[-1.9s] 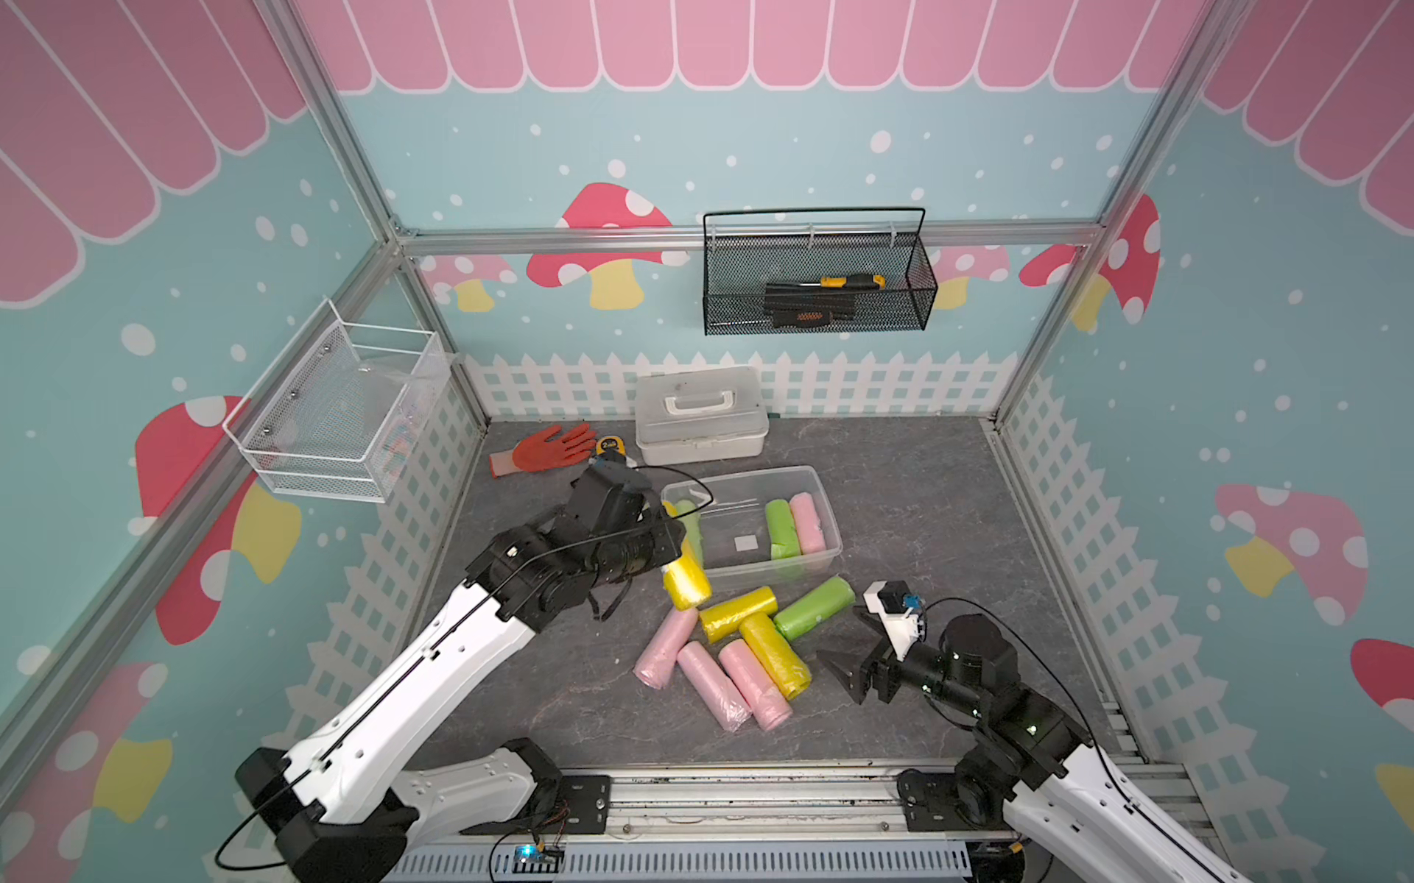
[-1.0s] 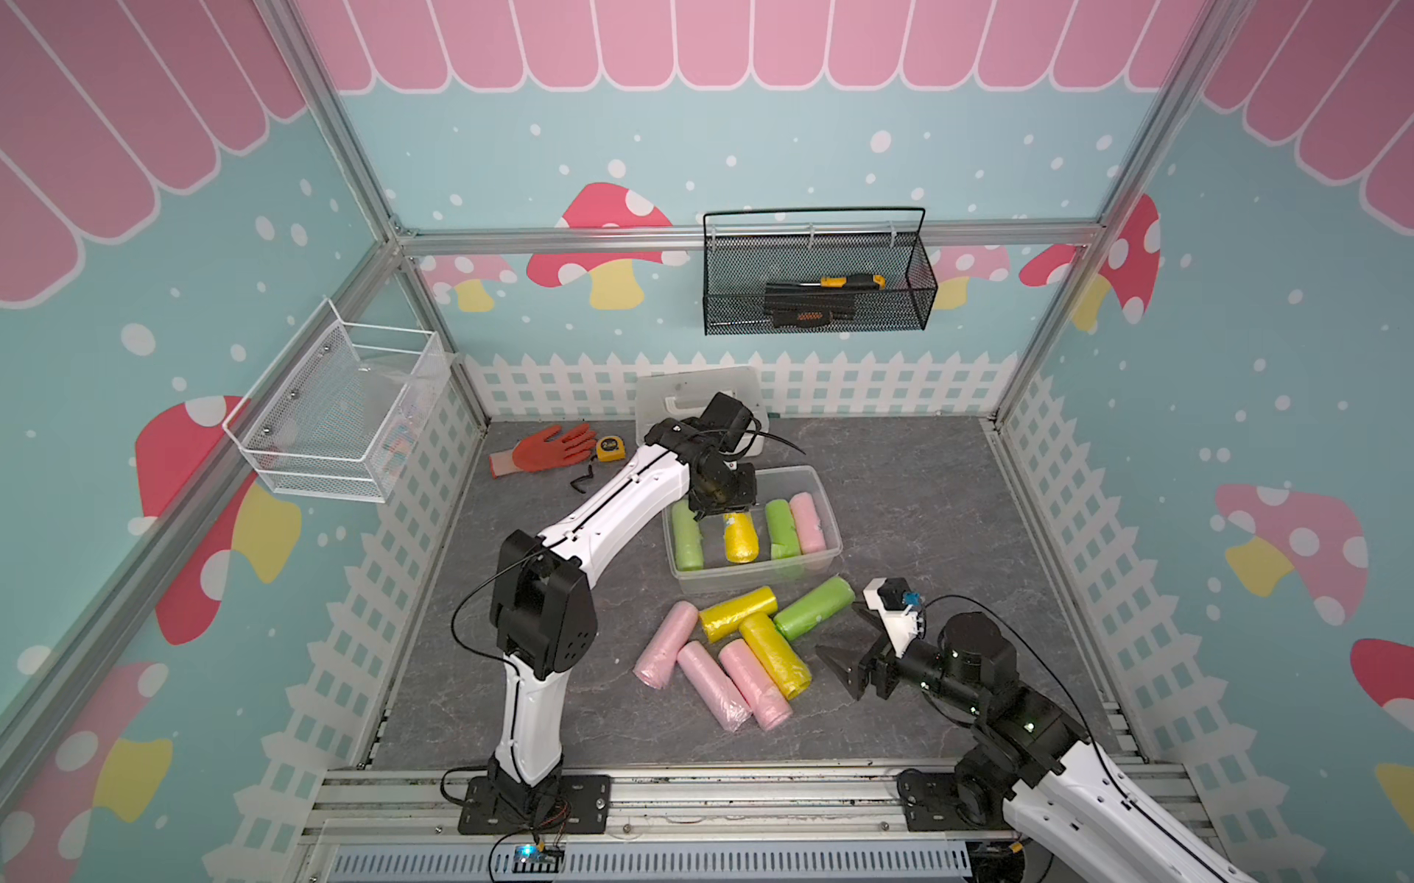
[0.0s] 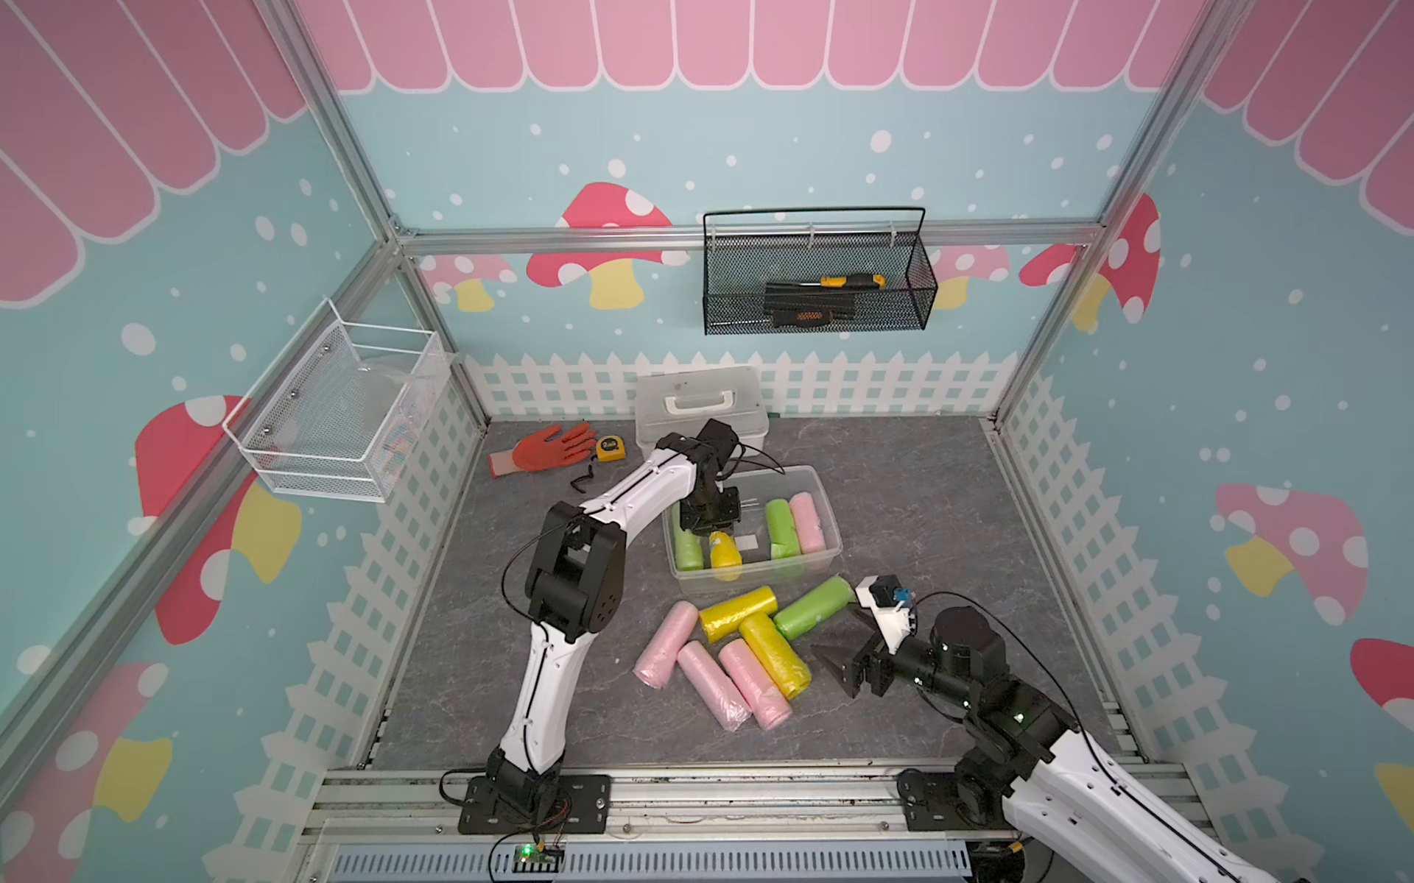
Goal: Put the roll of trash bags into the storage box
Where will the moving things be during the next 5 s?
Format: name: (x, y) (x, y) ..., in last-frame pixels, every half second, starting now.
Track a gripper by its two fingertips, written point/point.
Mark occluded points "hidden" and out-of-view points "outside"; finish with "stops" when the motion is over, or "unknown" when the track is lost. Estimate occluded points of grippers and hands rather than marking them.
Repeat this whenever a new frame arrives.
robot's left gripper: (718, 533)/(730, 531) (709, 531)/(732, 528) (702, 534)/(734, 528) (669, 534)/(714, 518) (612, 581)/(662, 564) (595, 572)/(650, 563) (580, 573)/(637, 564) (575, 574)/(634, 565) (576, 576)/(634, 567) (574, 575)/(633, 565) (560, 572)/(618, 556)
robot's right gripper: (812, 648)/(846, 610) (811, 647)/(845, 609) (811, 647)/(844, 609) (811, 647)/(845, 609) (814, 639)/(852, 606) (837, 618)/(886, 608) (805, 644)/(840, 621) (781, 661)/(810, 636) (766, 665)/(790, 644) (767, 661)/(783, 648) (775, 655)/(788, 644)

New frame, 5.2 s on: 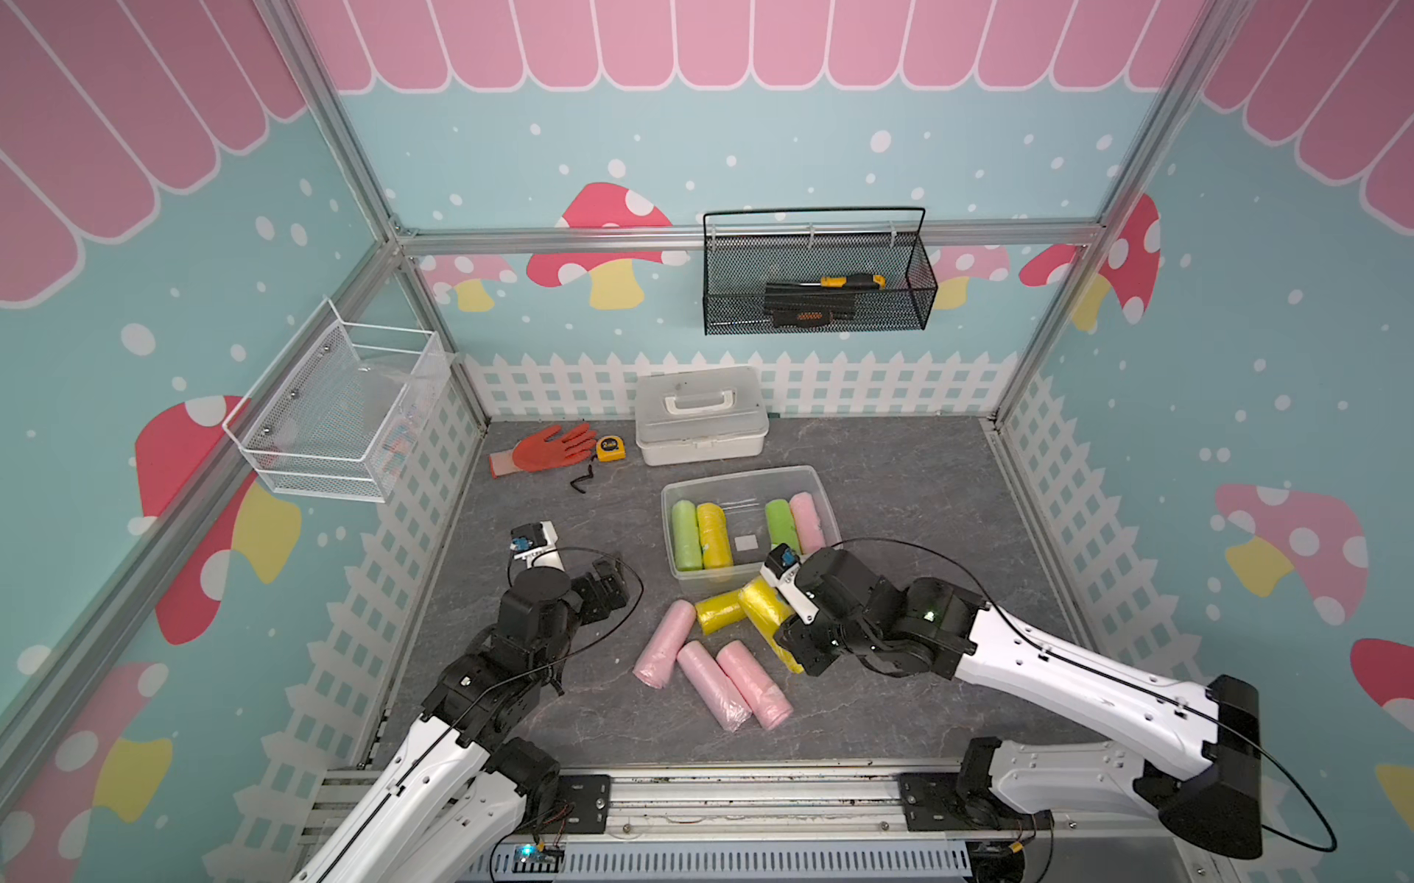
yellow trash bag roll: (775, 627) (753, 563) (753, 530) hidden hidden (758, 532) stops
robot's left gripper: (561, 573)/(619, 556) (555, 560)/(612, 535) (553, 564)/(612, 545) (560, 564)/(618, 545) (557, 563)/(615, 543) (545, 568)/(603, 547) (545, 569)/(603, 548) (548, 570)/(606, 550) (564, 583)/(619, 563) (598, 624)/(653, 611) (626, 646)/(678, 645)
robot's right gripper: (778, 638)/(791, 626) (756, 577)/(770, 568) (751, 538)/(765, 533) (746, 532)/(759, 530) (755, 543)/(767, 541) (750, 544)/(781, 538) (776, 505)/(814, 498) (833, 577)/(885, 557) (834, 601)/(883, 568) (815, 605)/(862, 572) (818, 601)/(866, 568)

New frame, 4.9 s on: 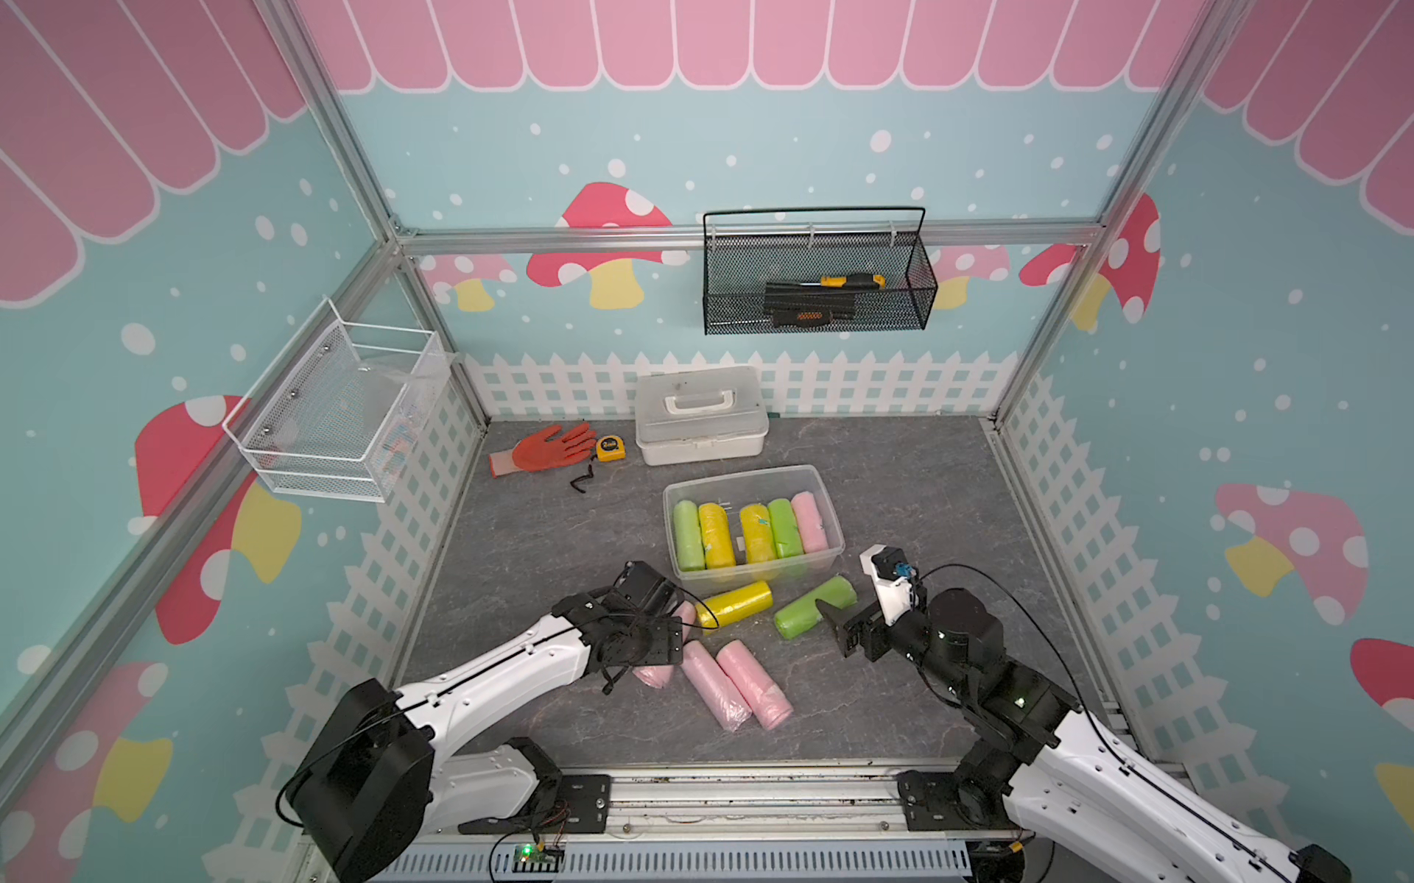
pink trash bag roll: (665, 642) (661, 640) (649, 638) (622, 607) (645, 557) (688, 534) (731, 525) stops
robot's left gripper: (624, 646)/(677, 644) (638, 645)/(682, 648) (642, 640)/(663, 641) (620, 621)/(636, 620) (641, 559)/(658, 556) (682, 536)/(698, 531) (728, 526)/(743, 522) (737, 531)/(752, 528) (730, 537)/(743, 533) (729, 540)/(743, 537) (712, 528)/(744, 522)

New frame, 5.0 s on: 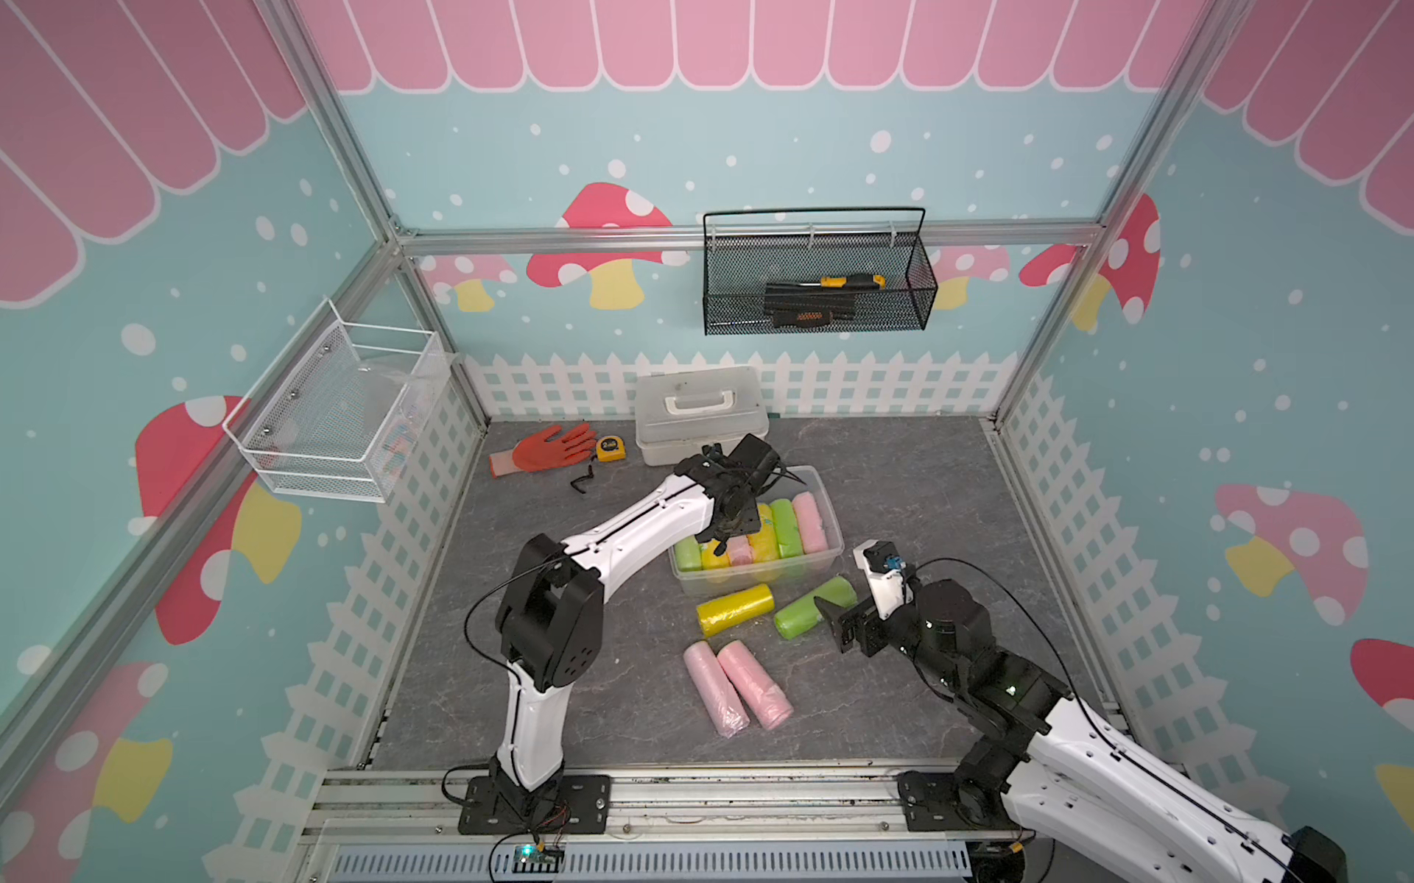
robot's left gripper: (711, 526)/(743, 520) (660, 529)/(702, 518) (553, 577)/(609, 555) (565, 587)/(623, 569) stops
robot's right gripper: (817, 598)/(865, 567) (815, 599)/(864, 568) (817, 596)/(867, 567) (832, 581)/(886, 565) (775, 614)/(815, 574) (781, 610)/(830, 578) (828, 601)/(885, 608) (811, 607)/(864, 628) (794, 599)/(831, 625) (814, 611)/(846, 638) (820, 612)/(870, 637)

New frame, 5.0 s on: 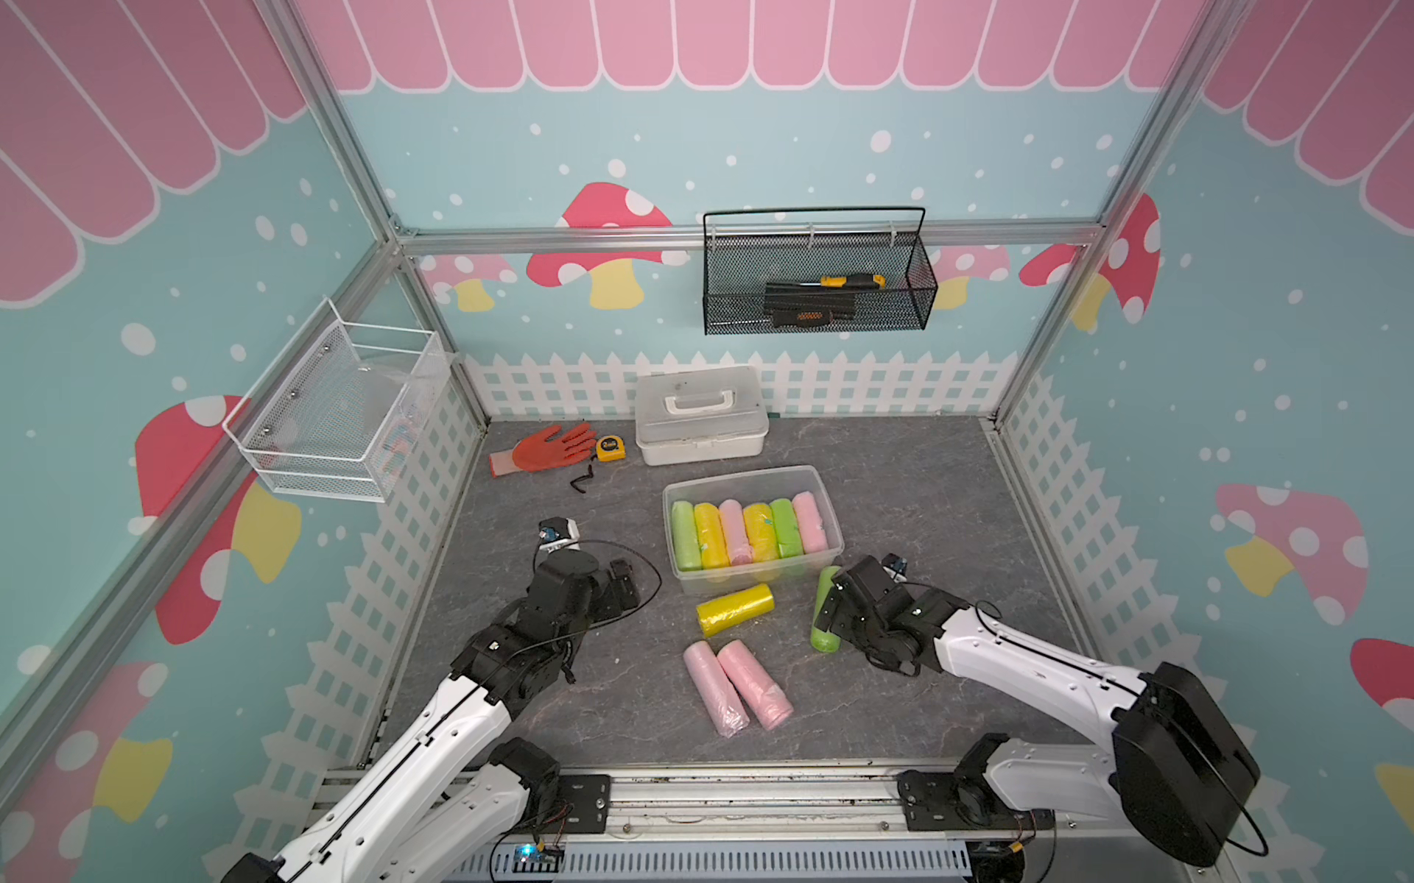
green trash bag roll: (828, 609) (807, 603) (814, 610) (817, 611) (834, 606) (853, 600) (849, 548) (833, 474) (791, 490) (789, 513) (797, 518)
robot's right gripper: (824, 613)/(872, 639) (779, 602)/(822, 607) (797, 614)/(834, 619) (806, 633)/(845, 636) (816, 622)/(839, 623) (836, 617)/(857, 619) (861, 591)/(882, 595) (830, 507)/(851, 503) (793, 519)/(811, 513) (790, 542)/(807, 537) (791, 542)/(818, 537)

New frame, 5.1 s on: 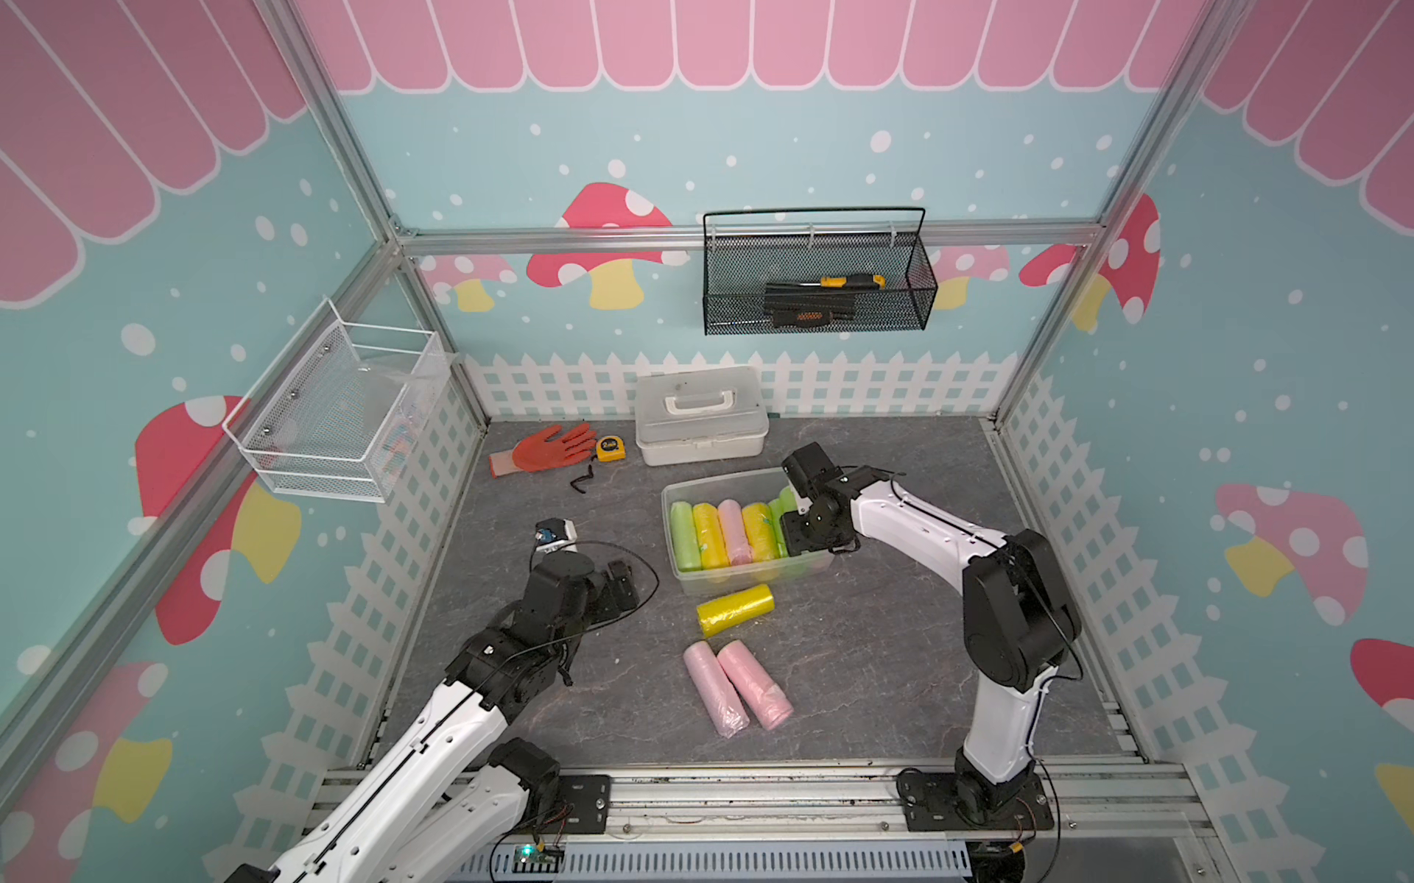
robot's left gripper: (572, 581)/(630, 565) (572, 581)/(630, 565) (573, 584)/(631, 568) (575, 588)/(632, 570) (588, 634)/(639, 607) (645, 674)/(696, 651) (678, 696)/(734, 680) (695, 710)/(744, 698) (720, 705)/(743, 699) (700, 683)/(719, 679) (714, 596)/(735, 594)
robot's right gripper: (789, 543)/(821, 537) (810, 530)/(847, 523) (853, 528)/(893, 521) (828, 570)/(869, 551) stops

